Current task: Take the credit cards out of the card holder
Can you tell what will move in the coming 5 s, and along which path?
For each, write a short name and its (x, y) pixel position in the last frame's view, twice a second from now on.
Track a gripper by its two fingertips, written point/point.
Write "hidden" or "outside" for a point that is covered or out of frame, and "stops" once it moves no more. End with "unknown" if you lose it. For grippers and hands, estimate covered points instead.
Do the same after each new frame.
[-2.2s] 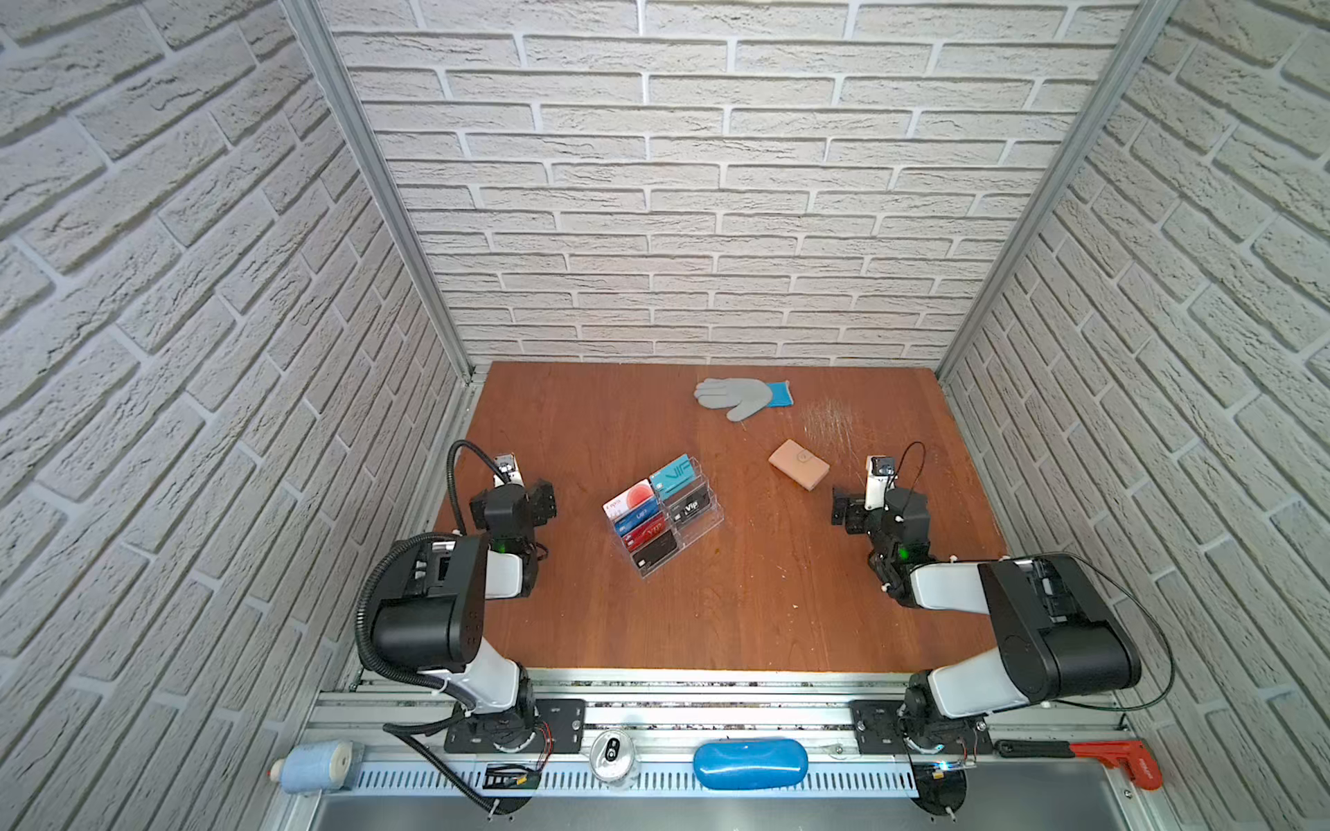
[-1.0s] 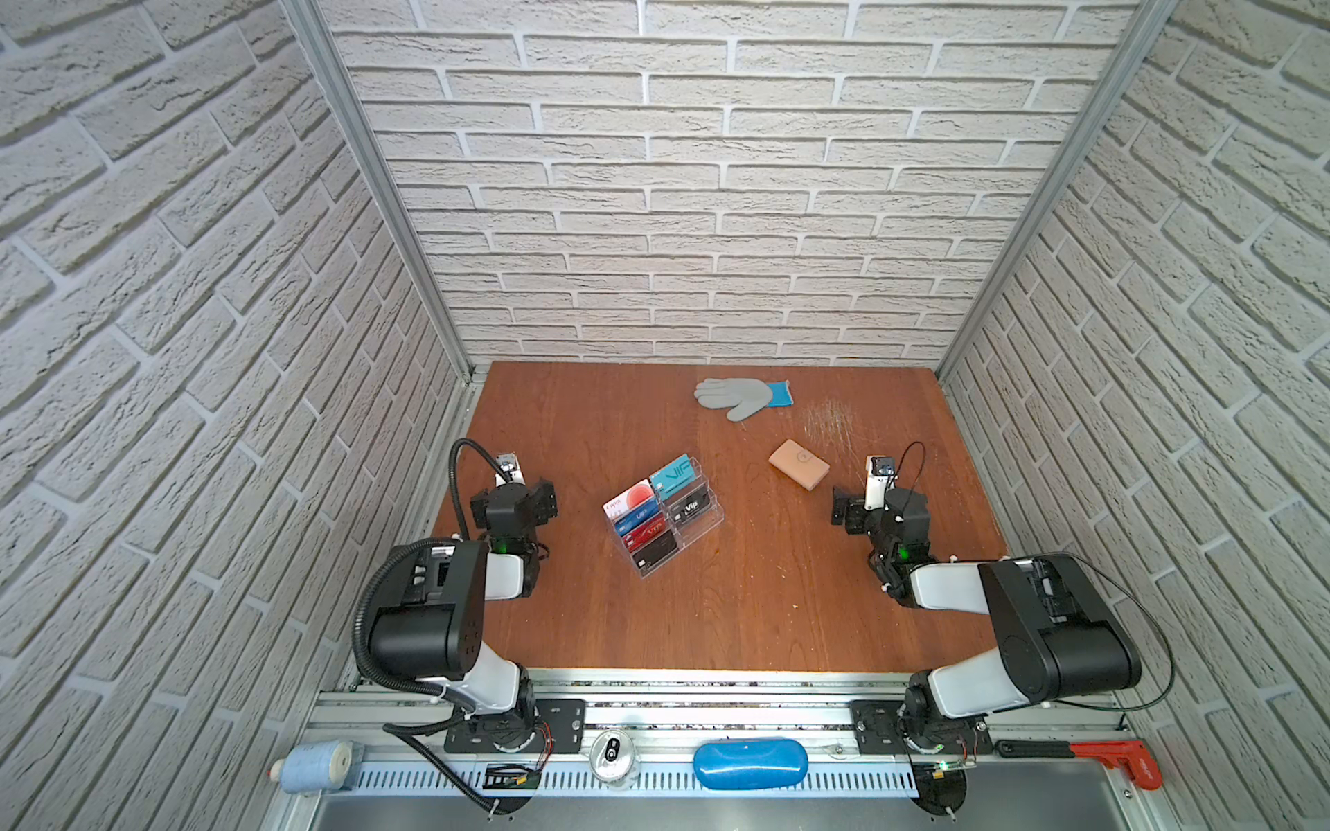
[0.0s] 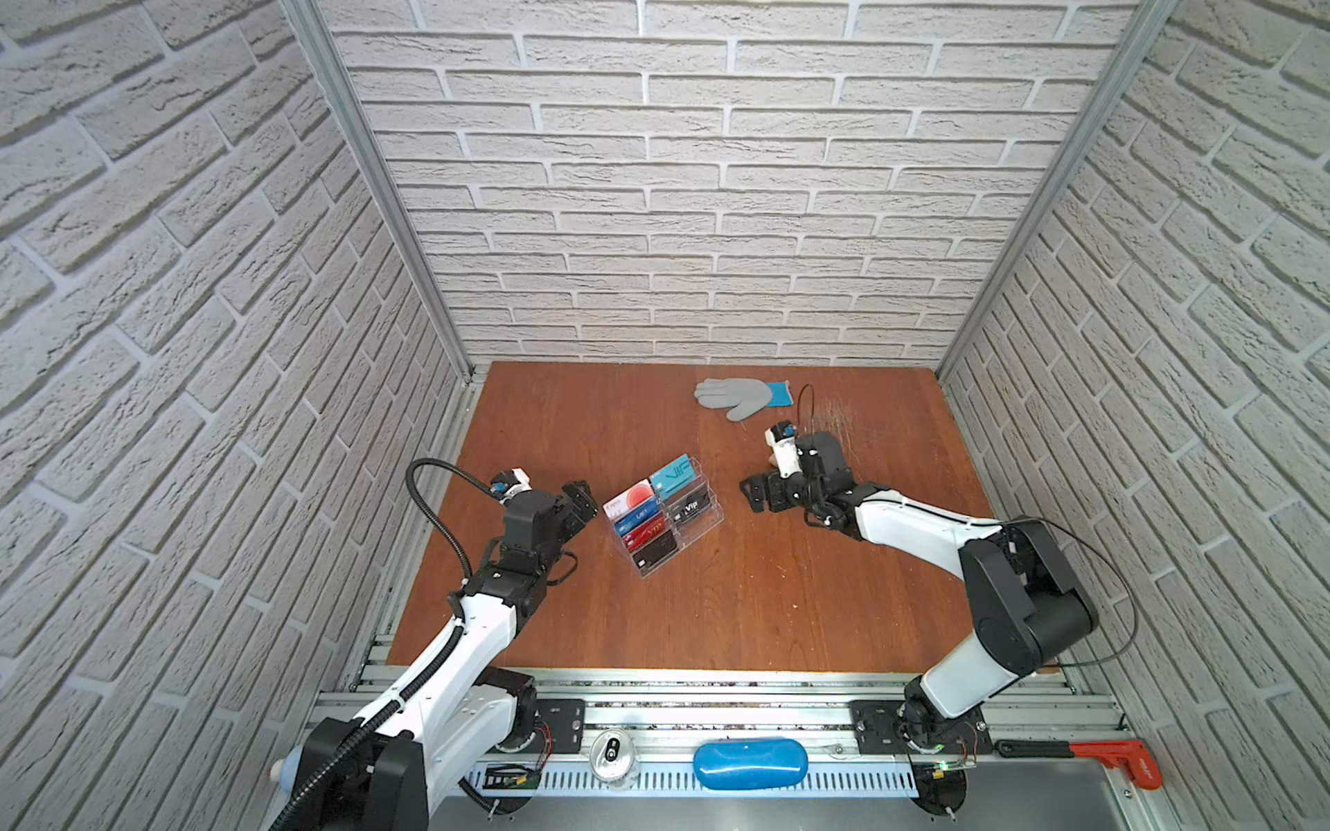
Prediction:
clear card organizer tray: (663, 515) (668, 513) (675, 506) (691, 487) (684, 480) stops
tan card holder: hidden hidden (798, 463) (798, 463) (798, 463) (798, 463) hidden hidden (798, 464) (790, 472) (771, 489)
left gripper: (569, 484)/(586, 482) (601, 482)/(617, 482) (630, 473)/(647, 475) (646, 442)/(663, 446) (633, 428)/(652, 433) (618, 421)/(637, 428) (644, 426)/(661, 432) (698, 433)/(712, 441) (733, 438)/(746, 448) (724, 451)/(735, 461) (713, 472)/(719, 480)
right gripper: (752, 511)/(742, 482) (733, 517)/(721, 489) (716, 519)/(704, 492) (710, 509)/(700, 483) (696, 502)/(689, 479) (694, 504)/(687, 481) (730, 495)/(727, 467) (779, 477)/(784, 448) (798, 460)/(807, 436) (782, 461)/(790, 441) (763, 487)/(771, 467)

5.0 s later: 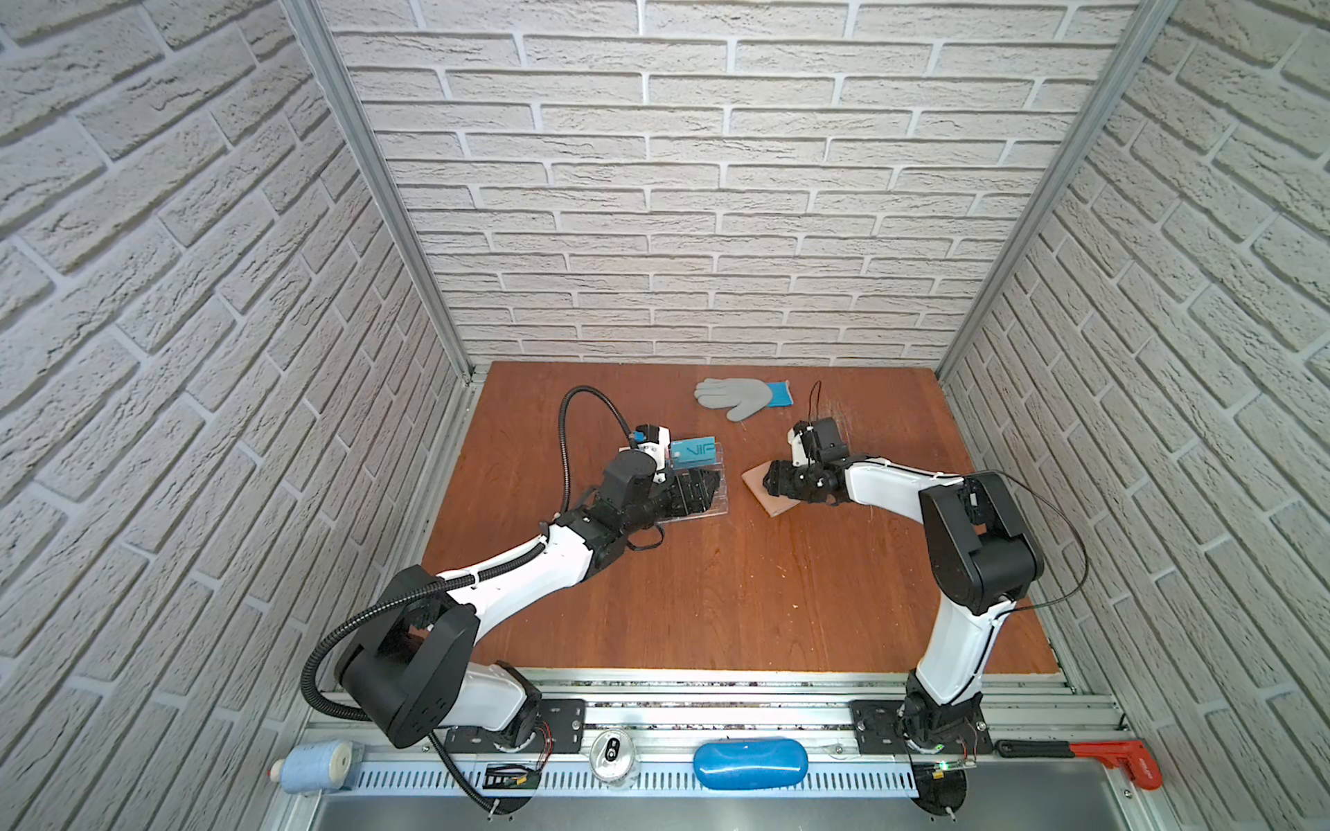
tan card holder: (771, 488) (764, 500) (755, 507) (754, 521) (756, 541) (748, 541) (733, 538) (719, 546) (708, 534) (696, 512) (679, 479)
left gripper: (713, 472)/(719, 480) (709, 480)/(716, 490) (703, 491)/(709, 500) (700, 497)/(707, 505) (700, 500)/(709, 509) (702, 507)/(710, 515) (700, 515)/(709, 523) (687, 525)/(697, 533) (676, 517)/(687, 524) (667, 503)/(679, 509) (665, 478)/(678, 480)
right gripper: (763, 486)/(771, 465) (761, 499)/(770, 481) (756, 508)/(765, 492) (756, 525)/(765, 508) (758, 547)/(769, 530) (753, 553)/(763, 535) (743, 549)/(753, 534) (733, 554)/(742, 542) (719, 542)/(727, 531) (703, 519)/(711, 510) (688, 488)/(696, 478)

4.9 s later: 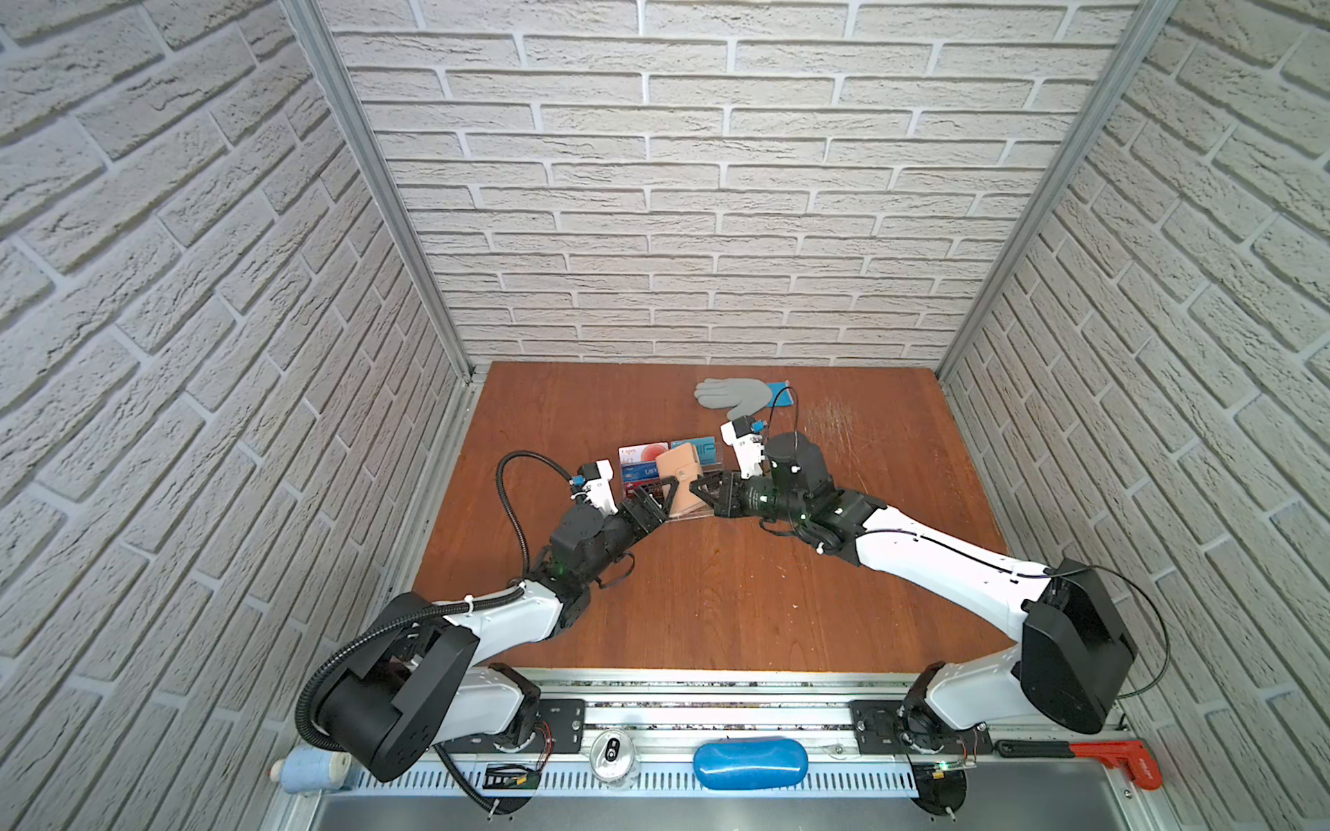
tan card holder: (682, 480) (665, 476) (662, 475) (662, 475) (667, 480) (675, 487) (687, 493) (704, 501) (710, 502) stops
left gripper: (665, 480)/(678, 482) (665, 467)/(678, 465) (660, 465)/(671, 464) (654, 467)/(663, 469) (656, 474)/(664, 478) (663, 480)/(671, 485) (677, 485)/(683, 491) (694, 493)/(701, 500) (700, 495)/(707, 502) stops
right gripper: (690, 488)/(698, 478) (675, 486)/(684, 476) (676, 486)/(685, 476) (678, 487)/(686, 477) (680, 490)/(688, 479) (701, 496)/(704, 482) (729, 503)/(723, 485) (730, 508)/(725, 492) stops

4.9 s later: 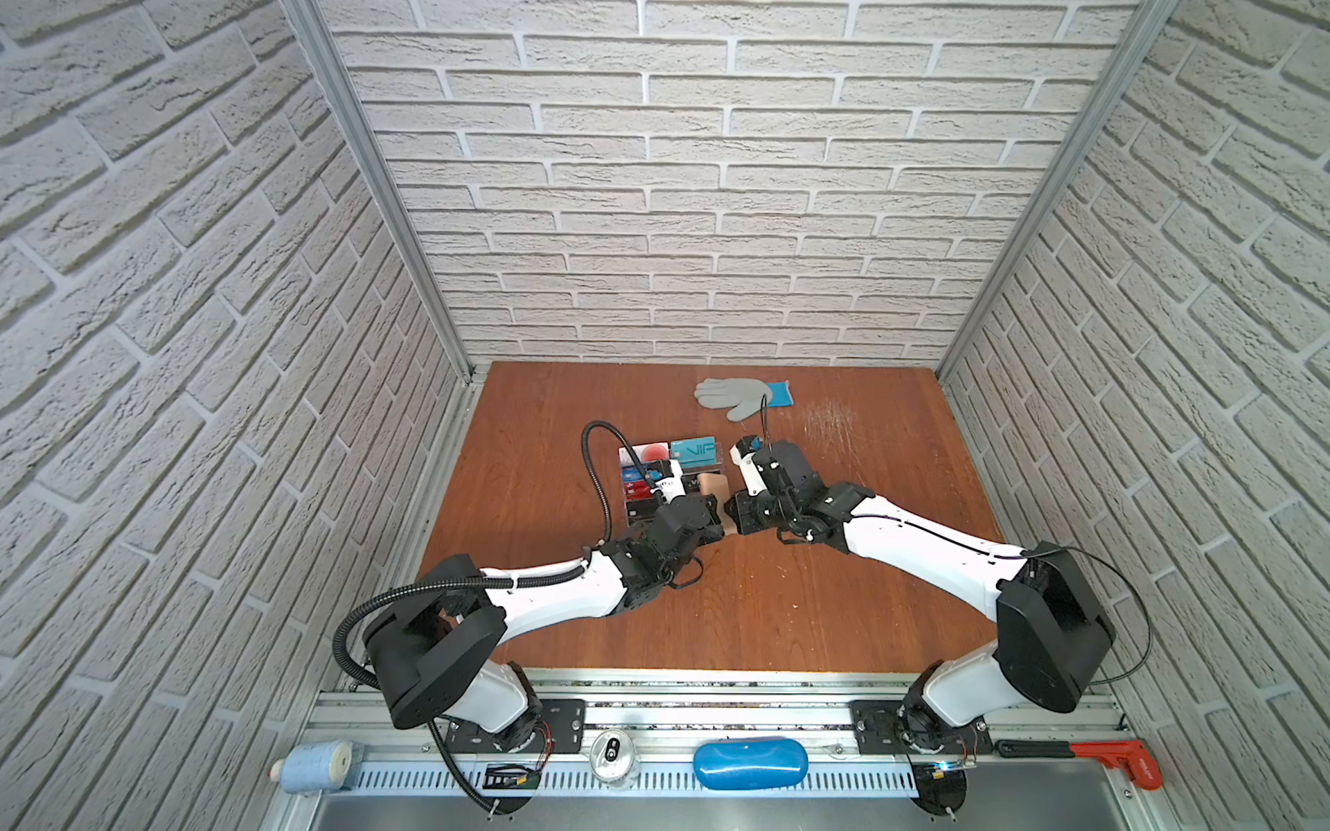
tan card holder: (717, 503) (719, 505) (723, 509) (729, 515) (727, 517) (719, 492) (715, 476) (712, 446) (715, 432) (726, 450) (742, 473)
left gripper: (709, 497)/(715, 505) (713, 499)/(719, 507) (715, 503)/(721, 509) (719, 507)/(725, 513) (717, 509)/(723, 515) (705, 482)/(713, 488) (700, 465)/(709, 472) (694, 437)/(703, 443) (697, 423)/(705, 430) (714, 432)/(722, 437) (733, 450)/(740, 455)
right gripper: (727, 513)/(727, 501) (734, 515)/(734, 501) (740, 513)/(740, 499) (750, 507)/(752, 492) (744, 505)/(744, 490) (740, 499)/(744, 488) (740, 484)/(744, 476) (737, 456)/(741, 448) (739, 442)/(744, 434) (748, 459)/(752, 449) (758, 482)/(762, 469)

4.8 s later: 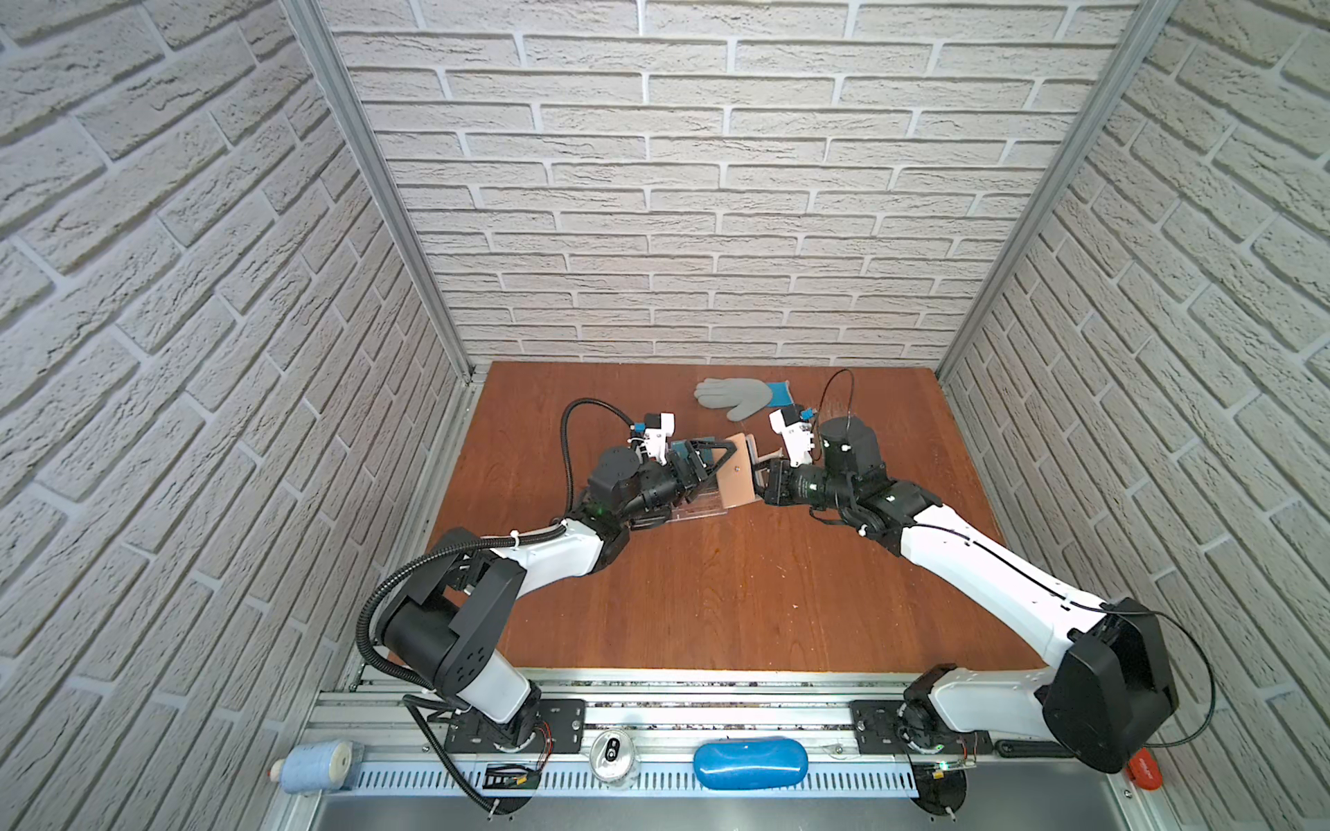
tan card holder: (736, 470) (750, 478) (758, 486) (758, 489) (757, 493) (754, 493) (750, 494) stops
left gripper: (727, 443)/(736, 447) (740, 462)/(747, 468) (742, 465)/(748, 472) (743, 471)/(749, 477) (744, 477)/(750, 483) (745, 482)/(751, 488) (747, 484)/(754, 490) (748, 485)/(754, 492) (749, 488)/(755, 494) stops
right gripper: (754, 478)/(758, 465) (764, 488)/(767, 474) (769, 499)/(771, 482) stops

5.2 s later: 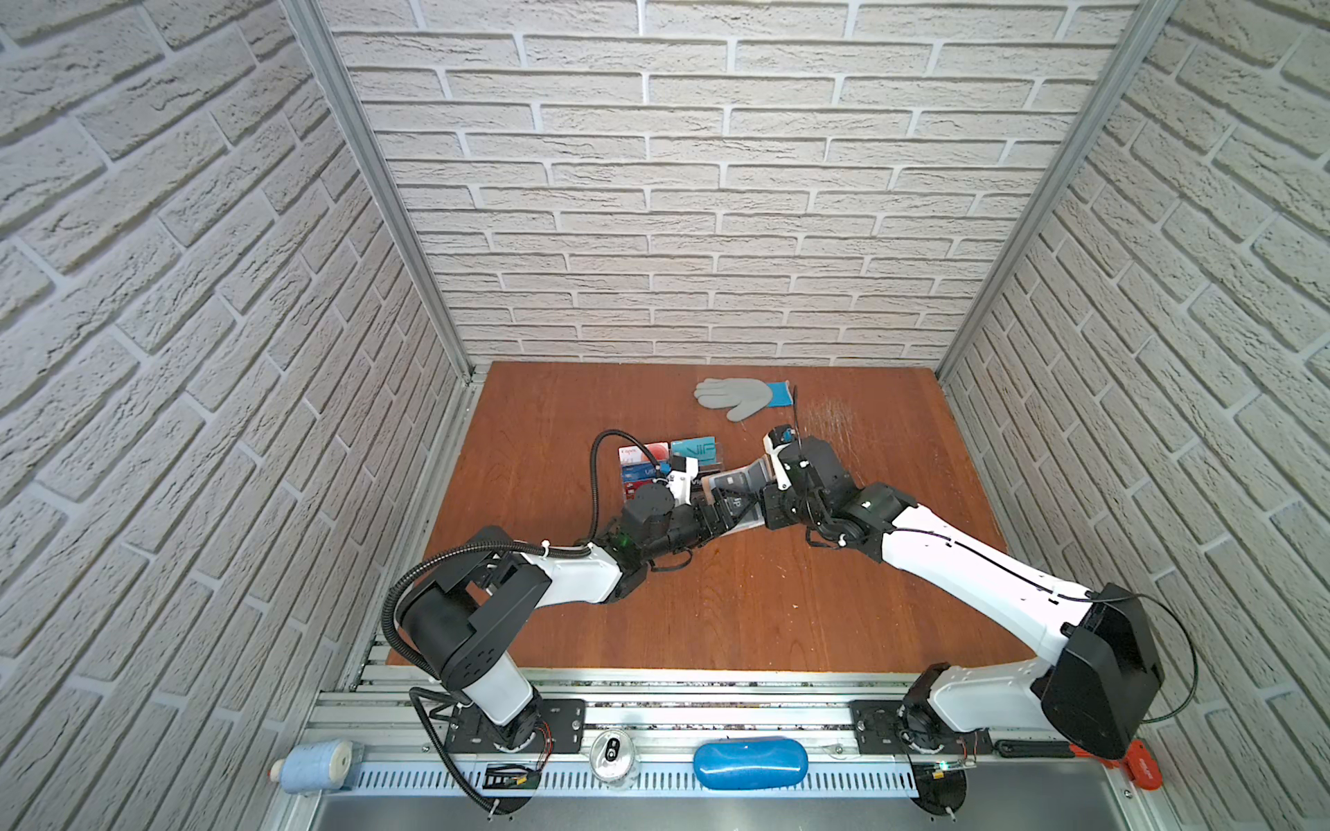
tan card holder: (740, 499) (734, 509) (738, 555) (715, 553) stops
left gripper: (740, 499)/(748, 505) (729, 507)/(738, 513) (713, 521)/(723, 528) (701, 517)/(710, 523) (697, 516)/(705, 522) stops
right gripper: (763, 503)/(763, 486) (761, 513)/(761, 497) (761, 553)/(761, 536) (738, 553)/(740, 536) (726, 552)/(730, 536) (721, 549)/(727, 536) (715, 546)/(721, 534) (707, 547)/(714, 536) stops

